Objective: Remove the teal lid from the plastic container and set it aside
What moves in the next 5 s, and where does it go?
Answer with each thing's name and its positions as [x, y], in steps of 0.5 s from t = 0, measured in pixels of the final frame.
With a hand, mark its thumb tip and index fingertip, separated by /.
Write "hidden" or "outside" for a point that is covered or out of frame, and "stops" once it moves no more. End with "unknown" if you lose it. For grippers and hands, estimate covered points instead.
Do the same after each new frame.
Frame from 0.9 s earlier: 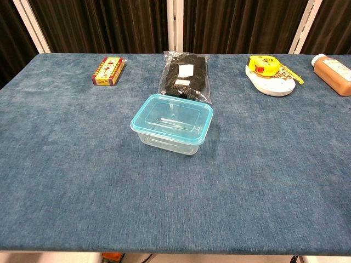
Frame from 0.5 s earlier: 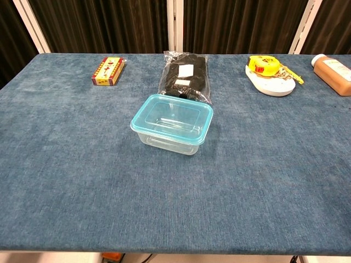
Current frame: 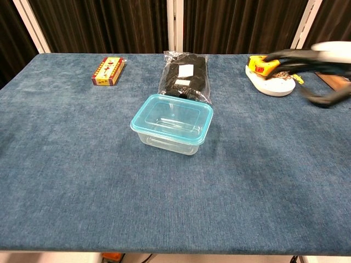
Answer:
teal plastic lid: [173, 118] [173, 118] [171, 123] [170, 127] [170, 127] [170, 127] [169, 124] [171, 123] [182, 122] stops
clear plastic container: [172, 125] [172, 125] [171, 130] [170, 134] [170, 134] [170, 134] [169, 132] [171, 130] [182, 129] stops
left robot hand: outside outside outside outside outside [164, 159]/[201, 97] [157, 154]/[189, 99] [159, 150]/[188, 99] [172, 147]/[198, 99] stops
right robot hand: [303, 91]/[265, 78] [215, 92]/[191, 91] [204, 80]/[180, 71] [211, 68]/[184, 47] outside outside outside outside [257, 111]/[238, 40] [227, 143]/[204, 63] [217, 149]/[195, 71]

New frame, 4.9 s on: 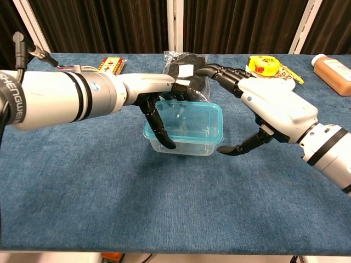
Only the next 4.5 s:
teal plastic lid: [184, 121] [183, 120] [182, 119] [181, 116] [180, 112] [180, 107] [185, 95] [209, 74] [256, 77] [284, 102]
clear plastic container: [184, 128] [183, 127] [182, 126] [181, 125] [180, 124] [178, 124] [175, 123] stops
left robot hand: [174, 147]/[198, 99] [173, 146]/[197, 98] [172, 146]/[196, 98] [171, 144]/[195, 97] [170, 144]/[193, 96] [169, 143]/[191, 91] [155, 134]/[176, 79] [115, 112]/[131, 55] [58, 93]/[62, 36] [24, 94]/[21, 36]
right robot hand: [218, 150]/[195, 72] [213, 147]/[192, 68] [208, 142]/[189, 62] [206, 135]/[192, 72] [206, 124]/[196, 85] [208, 113]/[203, 100] [212, 105]/[214, 98] [236, 87]/[238, 79] [283, 89]/[279, 70] [306, 111]/[293, 79]

